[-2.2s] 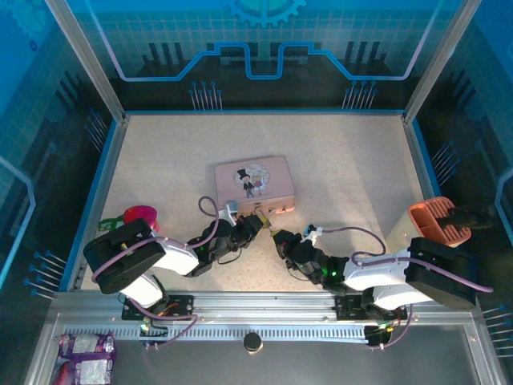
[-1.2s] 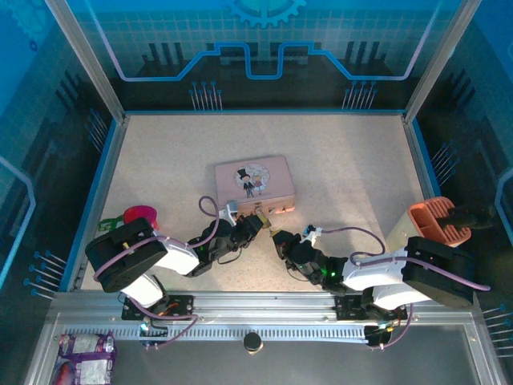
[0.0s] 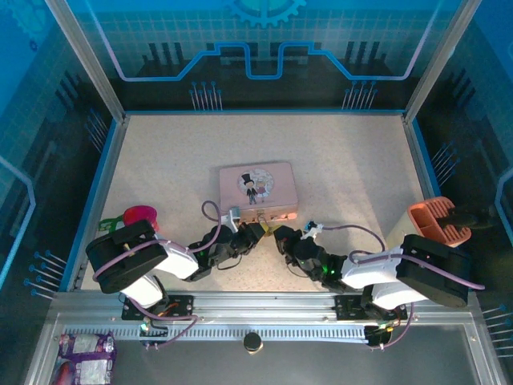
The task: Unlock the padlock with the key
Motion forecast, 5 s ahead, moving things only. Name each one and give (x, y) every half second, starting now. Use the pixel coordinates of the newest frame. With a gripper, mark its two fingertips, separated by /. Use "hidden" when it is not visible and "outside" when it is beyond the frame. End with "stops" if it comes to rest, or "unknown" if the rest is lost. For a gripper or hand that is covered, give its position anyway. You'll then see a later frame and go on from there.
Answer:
small metal key: (270, 233) (274, 230) (273, 220) (267, 212) (262, 211) (260, 214) (261, 218) (266, 227) (269, 236) (269, 239) (269, 241)
robot's left gripper: (267, 228)/(267, 227) (259, 224)/(260, 223) (259, 229)/(264, 226) (244, 220)/(251, 223) (254, 219)/(257, 224) (256, 218)/(257, 219) (255, 204)/(255, 204) (258, 224)/(258, 225) (262, 238)/(262, 238) (263, 241)/(263, 241) (263, 244)/(263, 244)
robot's right gripper: (274, 228)/(275, 229) (282, 229)/(282, 229) (277, 218)/(277, 218) (272, 210)/(272, 209) (265, 211)/(266, 211) (264, 212)/(265, 212) (282, 211)/(285, 210) (285, 224)/(291, 214) (276, 243)/(278, 233) (271, 243)/(272, 238) (272, 242)/(272, 242)

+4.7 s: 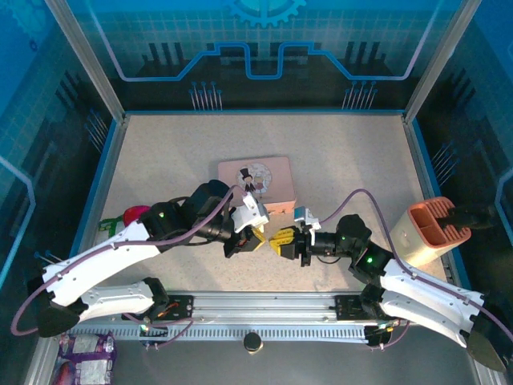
small metal key: (269, 240) (269, 242) (269, 243) (269, 243) (275, 238) (282, 232) (282, 228) (283, 228) (283, 233) (283, 238) (280, 239)
robot's left gripper: (263, 241)/(264, 242) (263, 244)/(263, 244) (264, 244)/(264, 245) (263, 245)/(263, 246) (237, 219)/(250, 229) (240, 227)/(256, 227) (251, 222)/(265, 223) (257, 223)/(263, 223) (260, 223)/(262, 222) stops
robot's right gripper: (271, 242)/(272, 239) (272, 242)/(272, 242) (273, 244)/(273, 240) (271, 242)/(271, 242) (284, 226)/(285, 226) (288, 231)/(288, 231) (288, 230)/(288, 230) (289, 230)/(289, 230) (288, 235)/(288, 235) (291, 239)/(291, 239) (284, 242)/(284, 242)

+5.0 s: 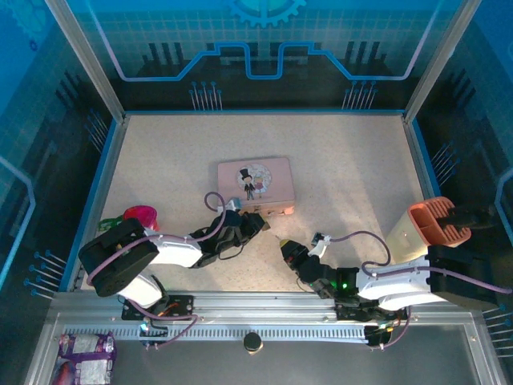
robot's right gripper: (284, 242)/(284, 242) (281, 238)/(282, 238) (280, 238)/(280, 238) (281, 236)/(281, 237) (281, 235)/(281, 235) (281, 235)/(281, 235) (283, 234)/(283, 234) (282, 233)/(282, 234) (280, 233)/(280, 233) (277, 230)/(277, 231) (284, 220)/(292, 224)

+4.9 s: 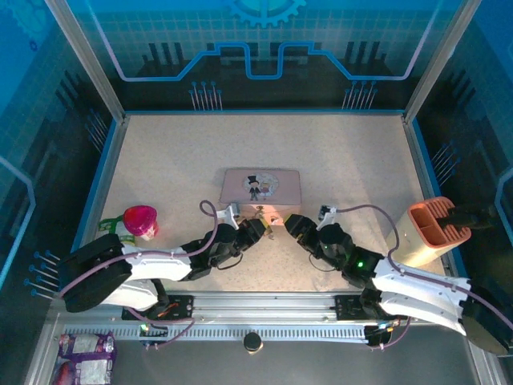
brass padlock: (265, 225) (264, 226) (264, 227) (264, 227) (264, 227) (264, 227) (264, 227) (265, 231) (266, 236) stops
small metal key: (271, 236) (270, 237) (269, 238) (269, 237) (269, 237) (269, 237) (269, 237) (269, 241) (270, 246) stops
robot's left gripper: (265, 223)/(266, 223) (263, 224)/(265, 223) (262, 225)/(263, 224) (262, 225)/(264, 225) (263, 226)/(264, 225) (263, 226)/(264, 225) (263, 225)/(264, 225) (264, 229)/(265, 228) (264, 232)/(265, 231) (254, 229)/(262, 222) (226, 213)/(242, 208)
robot's right gripper: (286, 218)/(293, 225) (267, 251)/(277, 241) (268, 247)/(276, 238) (267, 245)/(274, 238) (268, 240)/(274, 234) (266, 242)/(272, 236) (269, 238)/(270, 237) (270, 243)/(270, 243) (271, 245)/(271, 245) (272, 250)/(273, 249) (272, 246)/(283, 244)

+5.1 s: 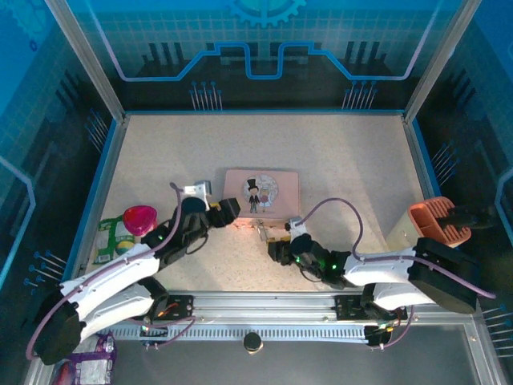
pink tin box: (261, 199) (262, 196) (263, 194) (263, 194) (263, 194) (263, 194) (266, 193) (268, 191) (271, 189) stops
brass padlock: (265, 235) (268, 235) (270, 235) (270, 235) (269, 234) (268, 233) (271, 231) (274, 228) (277, 225) (283, 220) (289, 216)
small metal key: (269, 245) (270, 245) (272, 245) (272, 245) (271, 245) (270, 245) (271, 242) (273, 238) (274, 234) (278, 229) (283, 224)
robot's left gripper: (218, 205)/(236, 201) (211, 202)/(230, 200) (218, 207)/(237, 205) (220, 206)/(238, 204) (222, 206)/(239, 204) (224, 206)/(240, 203) (225, 208)/(239, 204) (233, 213)/(248, 209) (233, 213)/(248, 209) (231, 212)/(246, 207) (225, 218)/(240, 213)
robot's right gripper: (271, 242)/(282, 240) (267, 232)/(277, 228) (266, 225)/(273, 222) (267, 227)/(273, 226) (267, 225)/(270, 224) (267, 223)/(267, 223) (270, 223)/(271, 223) (284, 220)/(284, 220) (289, 214)/(289, 214) (292, 211)/(292, 211) (298, 207)/(299, 207)

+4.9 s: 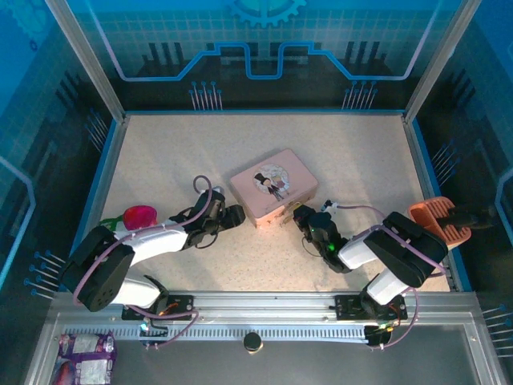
brass padlock: (288, 216) (294, 216) (301, 219) (305, 234) (304, 251) (299, 255) stops
small metal key: (281, 225) (287, 224) (296, 228) (305, 247) (308, 264) (305, 268) stops
robot's left gripper: (226, 218)/(241, 213) (223, 217)/(238, 212) (212, 212)/(228, 208) (196, 216)/(213, 216) (195, 220)/(212, 220) (193, 220)/(211, 219) (187, 190)/(215, 191) (173, 180)/(202, 183) (173, 181)/(201, 184) (169, 177)/(196, 179) (169, 178)/(196, 179)
robot's right gripper: (298, 207)/(298, 208) (307, 206)/(307, 206) (310, 204)/(310, 204) (306, 227)/(307, 227) (303, 243)/(305, 243) (298, 239)/(309, 237) (305, 205)/(334, 192) (325, 205)/(353, 195) (325, 190)/(353, 182) (333, 182)/(360, 179) (335, 177)/(363, 175)

